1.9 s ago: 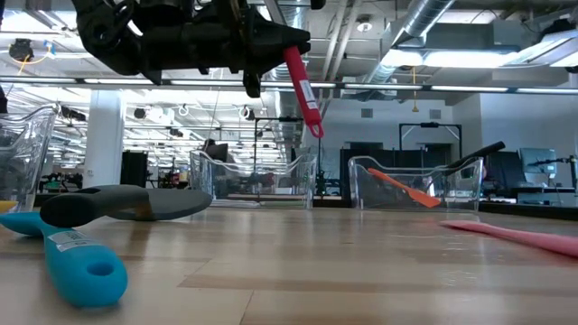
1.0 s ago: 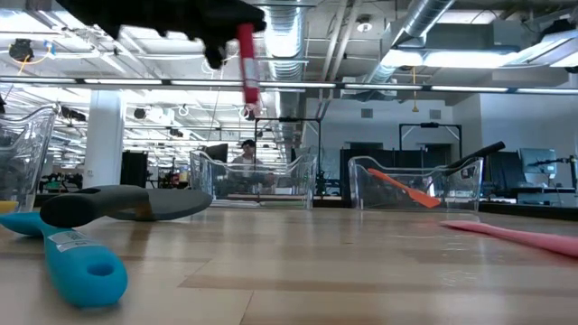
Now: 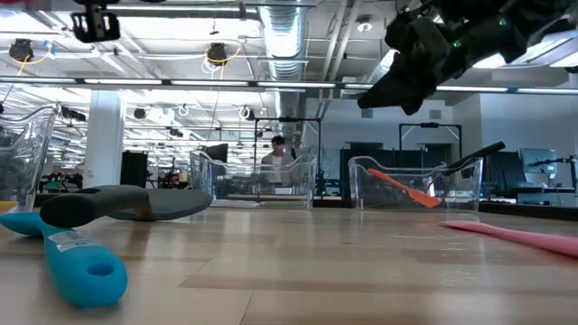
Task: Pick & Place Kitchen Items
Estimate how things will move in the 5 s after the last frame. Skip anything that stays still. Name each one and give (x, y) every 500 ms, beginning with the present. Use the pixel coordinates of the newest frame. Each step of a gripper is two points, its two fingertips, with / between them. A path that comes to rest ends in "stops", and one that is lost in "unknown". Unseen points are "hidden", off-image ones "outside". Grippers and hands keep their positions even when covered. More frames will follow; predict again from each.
red slotted spoon: (9, 2) (40, 19) (71, 36) (73, 54) (65, 77) (80, 112) (82, 118) stops
robot's left gripper: outside (70, 18)/(69, 14) outside outside outside outside outside (73, 26)/(68, 10) outside outside (163, 20)/(163, 19)
robot's right gripper: (357, 103)/(357, 104) (357, 97)/(357, 98) (359, 81)/(359, 82) (357, 75)/(357, 76) stops

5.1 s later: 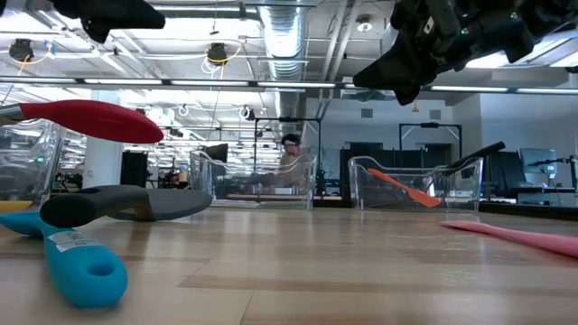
grey spoon with black handle: (126, 204) (126, 204) (126, 204) (126, 204) (126, 204) (126, 204) (126, 204) (126, 204) (126, 204) (134, 204) (172, 207)
robot's left gripper: (166, 22)/(165, 22) (170, 27)/(170, 26) (170, 26)/(169, 26) (169, 26)/(169, 25) (167, 42)/(167, 42) (187, 64)/(187, 64) (174, 98)/(174, 98) (147, 118)/(146, 118) (123, 142)/(123, 142) (94, 196)/(93, 196) (215, 189)/(215, 189)
robot's right gripper: (353, 81)/(353, 82) (328, 78)/(328, 78) (267, 109)/(267, 109) (232, 167)/(232, 167) (227, 130)/(227, 130) (247, 41)/(247, 41) (260, 51)/(260, 51) (283, 24)/(283, 24) outside outside outside

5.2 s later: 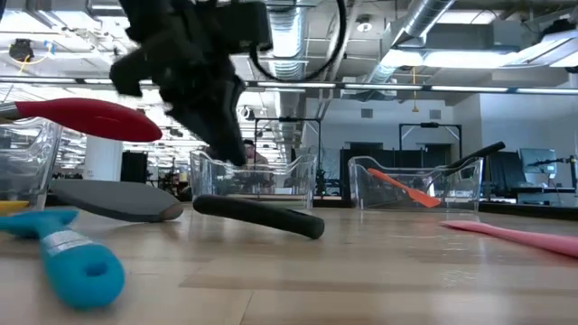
grey spoon with black handle: (187, 208) (187, 208) (187, 208) (187, 208) (187, 208) (187, 208) (187, 208) (188, 207) (191, 204) (203, 200) (234, 159)
robot's left gripper: (244, 166)/(244, 166) (217, 130)/(217, 130) outside outside outside stops
robot's right gripper: outside outside outside (236, 64)/(236, 64) (209, 154)/(209, 154) (218, 181)/(221, 186) (216, 198)/(224, 209) (232, 232)/(246, 239) (239, 223)/(254, 220) (245, 222)/(252, 220) (266, 221)/(269, 218)

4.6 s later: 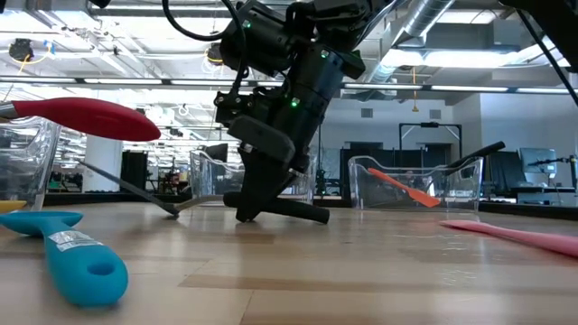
grey spoon with black handle: (206, 200) (241, 149) (283, 88) (350, 29) (386, 57) (401, 103) (417, 144) (418, 164) (420, 170) stops
robot's right gripper: (246, 222)/(251, 221) (278, 211)/(280, 209) (313, 109)/(315, 109) (371, 40)/(374, 40) (407, 70)/(409, 68) (423, 111)/(424, 110) (444, 150)/(445, 148) (446, 163)/(446, 160) (429, 135)/(432, 126) (397, 92)/(398, 91) (381, 73)/(381, 73)

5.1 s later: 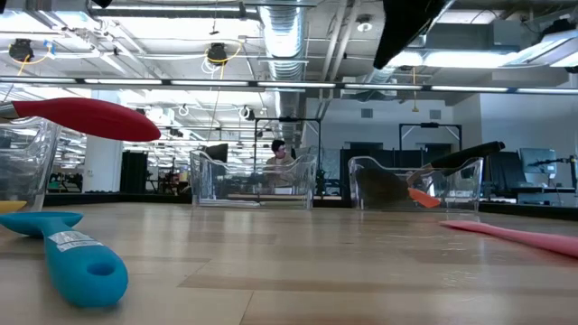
robot's left gripper: outside outside outside outside (159, 76)/(159, 76) (165, 92)/(164, 92) (157, 136)/(156, 136) (64, 115)/(63, 114) (93, 115)/(92, 115) (93, 113)/(92, 113) (91, 142)/(67, 140)
robot's right gripper: (377, 68)/(377, 69) (348, 43)/(348, 43) (317, 28)/(317, 28) (320, 45)/(320, 45) (314, 75)/(314, 75) (390, 18)/(390, 18) (435, 19)/(435, 20) (434, 26)/(433, 26) (434, 26)/(433, 26) (434, 26)/(433, 26) (433, 33)/(433, 33)

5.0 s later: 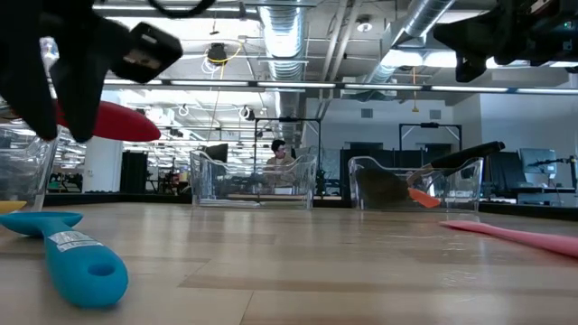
blue silicone spoon: (70, 254) (70, 254) (70, 254) (72, 252) (72, 253) (108, 241) (133, 166) (152, 76) (159, 6) (116, 16) (78, 44)
robot's left gripper: (91, 142)/(67, 140) (113, 172)/(55, 173) (96, 208)/(34, 212) (81, 229)/(20, 236) (82, 244)/(24, 253) (61, 245)/(58, 246) (83, 209)/(82, 209) (185, 121)/(184, 121) outside (124, 15)/(124, 15) (59, 55)/(59, 55)
robot's right gripper: (433, 33)/(433, 33) (433, 33)/(433, 33) (433, 33)/(433, 33) (433, 33)/(433, 33) (433, 34)/(433, 34) (433, 34)/(433, 35) (433, 34)/(433, 35) (433, 34)/(433, 34) (433, 37)/(433, 37) (434, 45)/(434, 45) (439, 41)/(439, 41)

